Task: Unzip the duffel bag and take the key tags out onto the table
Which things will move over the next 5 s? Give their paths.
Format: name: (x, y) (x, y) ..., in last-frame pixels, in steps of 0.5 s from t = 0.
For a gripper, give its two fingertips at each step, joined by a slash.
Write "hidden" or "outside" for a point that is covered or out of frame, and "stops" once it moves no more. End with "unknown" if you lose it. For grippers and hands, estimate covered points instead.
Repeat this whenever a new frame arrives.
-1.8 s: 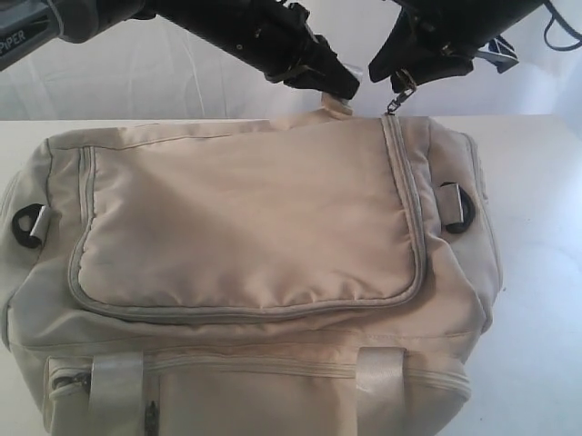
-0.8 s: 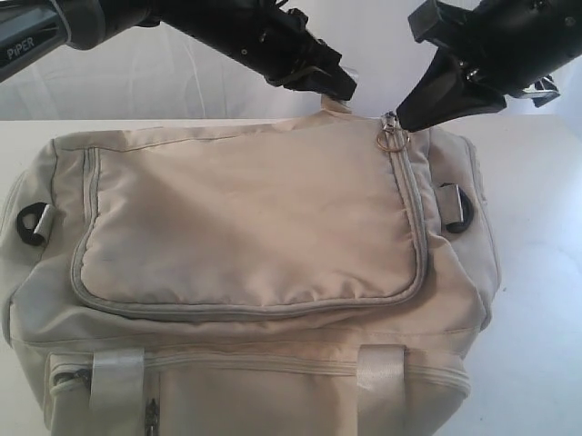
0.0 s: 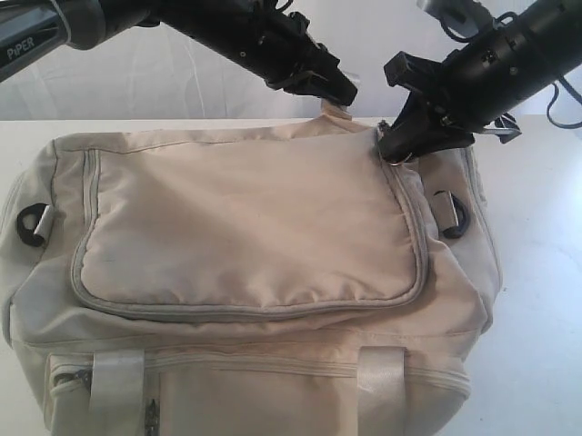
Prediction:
robot's right gripper: (376, 154)/(384, 158) (396, 146)/(400, 147) (404, 136)/(408, 137) (417, 139)/(421, 140) (409, 154)/(414, 154) (407, 155)/(416, 156) (421, 133)/(423, 133) (443, 164)/(444, 164) (463, 266)/(464, 266) (434, 377)/(435, 377) (353, 421)/(354, 421)

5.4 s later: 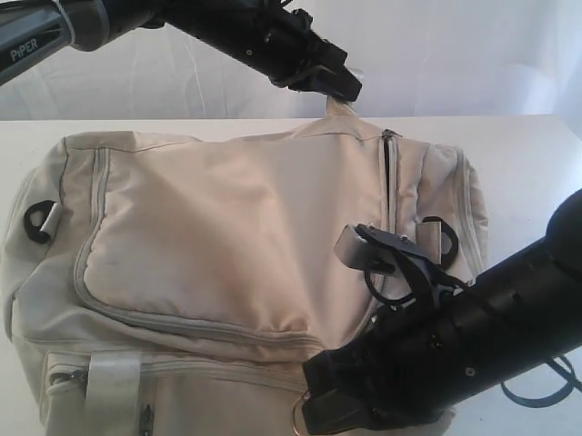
robot's left gripper: (357, 90)/(360, 90) (351, 94)/(355, 94) (282, 86)/(313, 93) (214, 134)/(242, 135) (211, 289)/(209, 325) (315, 314)/(335, 386) (317, 325)/(337, 386) (326, 336)/(346, 398) (330, 327)/(351, 388) (335, 333)/(344, 351) (342, 329)/(346, 336)
robot's right gripper: (307, 434)/(308, 434) outside (317, 387)/(358, 368) (402, 331)/(448, 311) (444, 313)/(491, 294) (388, 273)/(436, 262) (375, 277)/(422, 265) (385, 290)/(400, 286) (392, 246)/(396, 245) stops

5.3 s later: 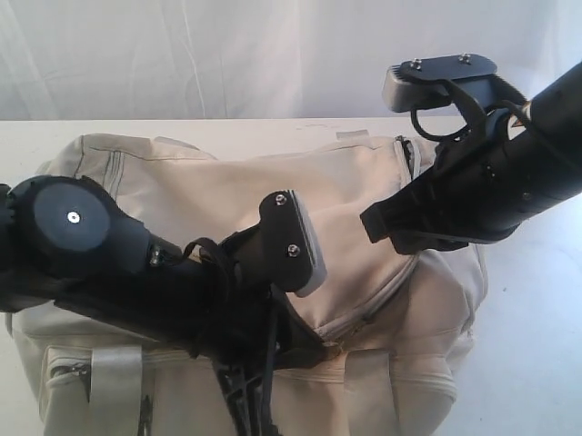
robot's left gripper: (328, 345)/(331, 352) (250, 358)/(253, 366) (116, 324)/(119, 330) (22, 294)/(27, 300) (14, 304)/(19, 309) (19, 305)/(24, 311) (22, 300)/(27, 305) (28, 303)/(33, 307) (28, 303)/(33, 308) (10, 285)/(16, 290) (22, 226)/(28, 230)
robot's right gripper: (394, 244)/(397, 244) (393, 244)/(396, 243) (394, 243)/(397, 243) (401, 247)/(404, 246) (392, 224)/(433, 210) (384, 174)/(437, 144) (216, 303)/(235, 247) (147, 313)/(158, 255) (158, 324)/(159, 320) (168, 333)/(170, 330) (176, 328)/(178, 325)

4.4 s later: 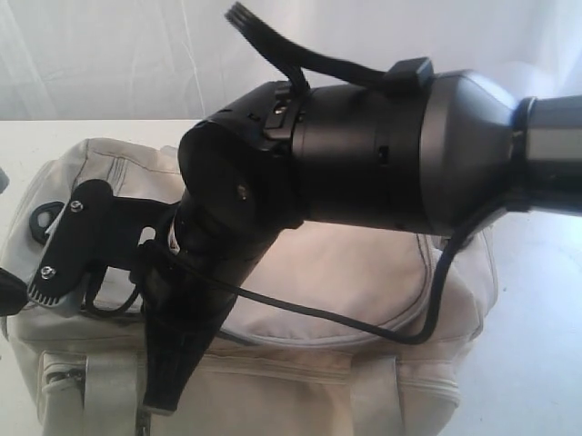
robot's left gripper: (15, 290)/(20, 295) (18, 238)/(24, 242) (67, 199)/(72, 202) (103, 160)/(108, 163) (112, 119)/(116, 122) (103, 107)/(126, 124) (20, 43)/(61, 71) (27, 116)/(28, 120) (147, 307)/(146, 313) (231, 296)/(218, 384) (252, 306)/(242, 383)
robot's right gripper: (168, 334)/(169, 330) (174, 327)/(175, 324) (192, 348)/(193, 344) (191, 347)/(192, 344) (198, 357)/(200, 353) (194, 372)/(198, 364) (174, 353)/(215, 273) (336, 338)/(360, 278) outside outside outside

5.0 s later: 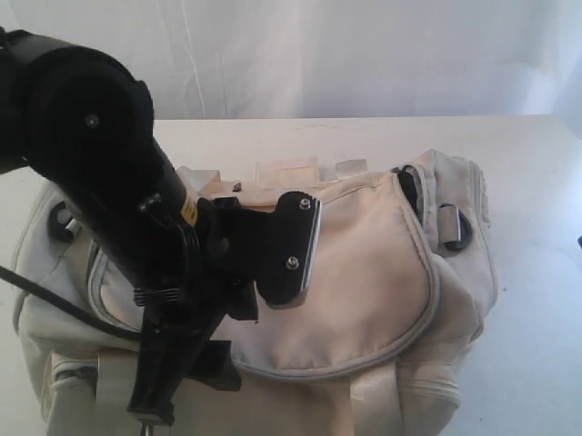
beige duffel bag: (255, 291) (254, 285) (254, 280) (253, 265) (253, 266) (254, 278) stops
robot's left gripper: (252, 306)/(242, 383) (242, 339)/(241, 348) (254, 96)/(255, 104) (268, 31)/(270, 38) (270, 27)/(272, 35) (222, 45)/(242, 76) (194, 79)/(217, 108) (79, 116)/(82, 119) outside outside outside
robot's right gripper: outside outside outside (571, 277)/(571, 277) (563, 274)/(563, 274) (562, 274)/(563, 274) (562, 276)/(562, 276) (526, 324)/(526, 324) (398, 312)/(398, 312) (280, 243)/(280, 243) (267, 283)/(269, 282)

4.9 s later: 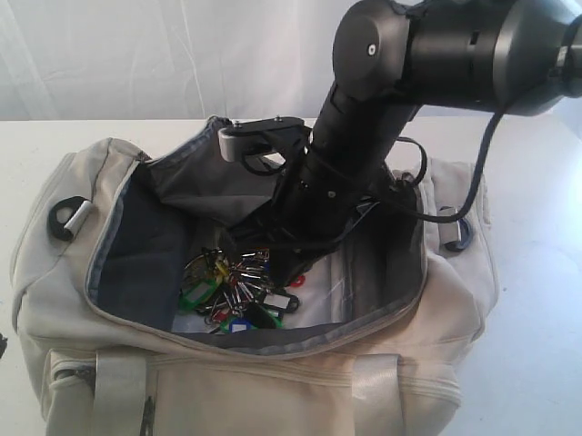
ring of colourful key tags: (244, 284) (244, 284) (244, 284) (244, 287) (251, 292) (276, 290) (289, 278) (289, 247) (332, 180) (447, 91) (549, 175)
robot's right gripper: (272, 284)/(272, 284) (227, 280)/(273, 262) (217, 271)/(267, 250) (211, 293)/(265, 270) (242, 308)/(273, 288) (276, 300)/(293, 286) (287, 261)/(303, 248) (284, 219)/(300, 207) (317, 134)/(336, 122) (490, 21)/(517, 8) outside

